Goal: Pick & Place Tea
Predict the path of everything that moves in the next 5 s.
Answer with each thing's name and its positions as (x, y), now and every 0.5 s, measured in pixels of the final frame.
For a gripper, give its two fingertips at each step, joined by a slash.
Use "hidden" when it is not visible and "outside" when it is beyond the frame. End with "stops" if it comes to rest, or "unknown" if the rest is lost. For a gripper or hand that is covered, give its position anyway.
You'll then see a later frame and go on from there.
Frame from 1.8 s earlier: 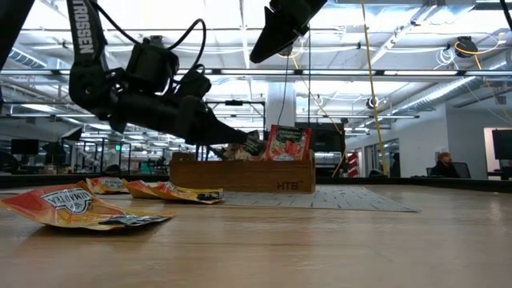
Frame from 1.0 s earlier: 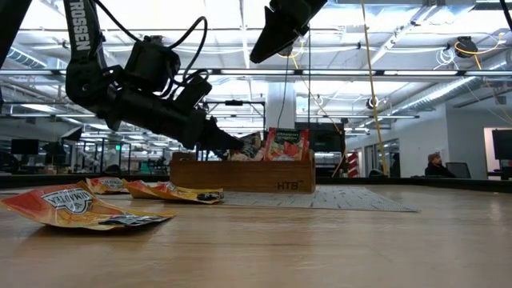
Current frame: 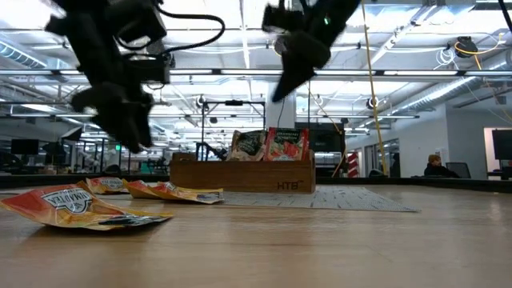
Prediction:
orange tea packet: (109, 186) (109, 186) (109, 186) (108, 186) (109, 184) (138, 160) (211, 111) (213, 135) (215, 157) (218, 159) hidden
robot's left gripper: (156, 150)/(146, 155) (130, 141)/(110, 144) (128, 160)/(98, 168) (128, 185)/(90, 196) (115, 195)/(91, 200) (118, 179)/(117, 180) (217, 123)/(218, 123) (211, 146)/(212, 146) (218, 165)/(219, 165) (216, 166)/(225, 164) (218, 142)/(227, 139)
robot's right gripper: (271, 100)/(272, 99) (318, 61)/(320, 66) (377, 15)/(374, 25) (385, 22)/(381, 32) (384, 25)/(380, 34) (384, 24)/(380, 34) (384, 26)/(380, 36) (382, 32)/(378, 40) (381, 35)/(377, 43) stops

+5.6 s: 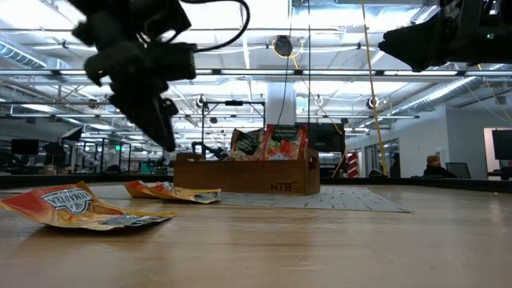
orange tea packet: (184, 194) (184, 193) (190, 187) (190, 183) (197, 176) (216, 120) (214, 106) (207, 127) (209, 137) (212, 146) (213, 148)
robot's left gripper: (179, 152)/(171, 145) (184, 156)/(151, 143) (190, 201)/(165, 208) (190, 194)/(166, 199) (189, 178)/(188, 179) (213, 113)/(213, 113) (205, 113)/(205, 113) (199, 137)/(199, 137) (203, 150)/(203, 150) stops

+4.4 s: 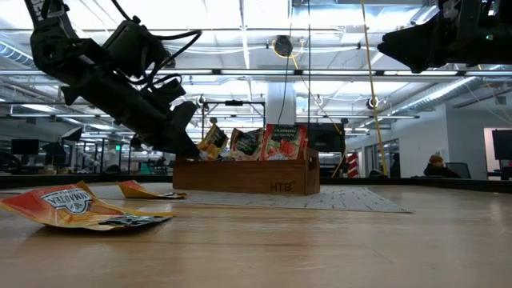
red strawberry tea packet: (283, 149) (281, 149) (279, 149) (279, 149) (276, 149) stops
orange tea packet: (211, 146) (213, 148) (215, 150) (217, 152) (213, 159) (211, 166) stops
robot's left gripper: (202, 154)/(202, 154) (202, 154)/(204, 153) (200, 152)/(209, 149) (202, 147)/(213, 143) (192, 161)/(202, 159) (193, 161)/(202, 160) (199, 141)/(205, 139) (201, 146)/(201, 146) (207, 175)/(207, 175) (203, 143)/(204, 143) (173, 105)/(162, 87)

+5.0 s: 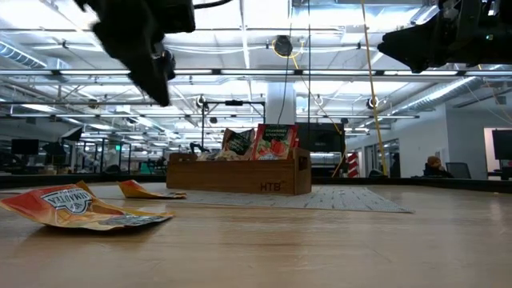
wooden tea box: (239, 174) (239, 174) (239, 174) (239, 174) (239, 174) (239, 174) (239, 174) (239, 174) (242, 174) (252, 174) (253, 174)
red strawberry tea packet: (273, 149) (273, 149) (273, 149) (273, 149) (273, 149) (273, 149) (273, 149) (273, 149) (272, 147) (264, 140) (254, 137)
orange tea packet: (150, 190) (150, 190) (150, 190) (149, 189) (177, 126) (195, 117) (204, 146) (208, 154) (211, 160) hidden hidden
robot's left gripper: (173, 105)/(162, 87) (141, 192)/(121, 198) (139, 203)/(120, 214) (139, 208)/(138, 209) (179, 99)/(179, 99) (205, 137)/(206, 138) (210, 150)/(211, 150) (210, 163)/(211, 163) (210, 166)/(222, 166) (211, 159)/(223, 161) (216, 167)/(230, 162)

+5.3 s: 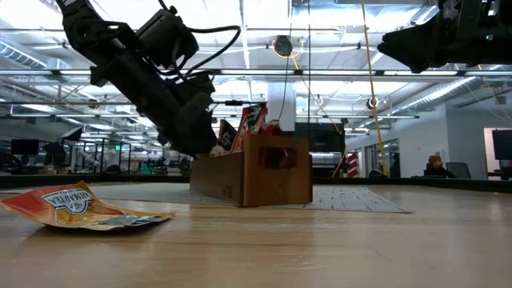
wooden tea box: (252, 174) (252, 174) (257, 174) (262, 174) (263, 174) (263, 174) (266, 174) (258, 174) stops
red strawberry tea packet: (249, 135) (249, 135) (254, 134) (258, 133) (259, 133) (259, 133) (262, 132) (259, 133) stops
robot's left gripper: (217, 161)/(229, 158) (219, 138)/(230, 135) (198, 157)/(203, 158) (209, 151)/(210, 151) (214, 145)/(215, 145) (214, 158)/(215, 158) (222, 168)/(222, 167) (210, 168)/(210, 167) (207, 156)/(207, 156) (201, 156)/(201, 156) (162, 171)/(160, 169)

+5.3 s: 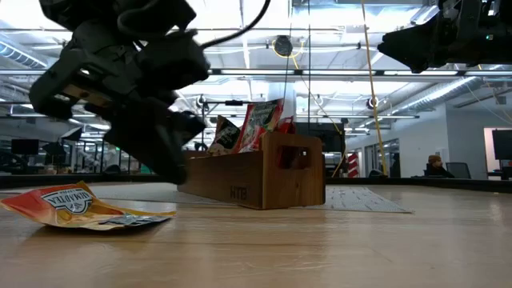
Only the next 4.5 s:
wooden tea box: (254, 174) (259, 174) (266, 174) (266, 174) (267, 174) (272, 174) (277, 174) stops
red strawberry tea packet: (257, 134) (262, 134) (285, 137) (279, 135) (278, 135) (293, 138) (309, 140) stops
beige and green tea packet: (224, 142) (231, 142) (238, 150) (239, 145) (242, 141) (250, 142) (259, 143) stops
robot's left gripper: (184, 181)/(183, 181) (239, 171)/(239, 171) (276, 136)/(276, 136) (266, 136)/(266, 137) (245, 163)/(245, 164) (275, 187)/(275, 187) (289, 162)/(289, 162) (289, 146)/(289, 146) (201, 66)/(185, 60) (123, 173)/(22, 160)

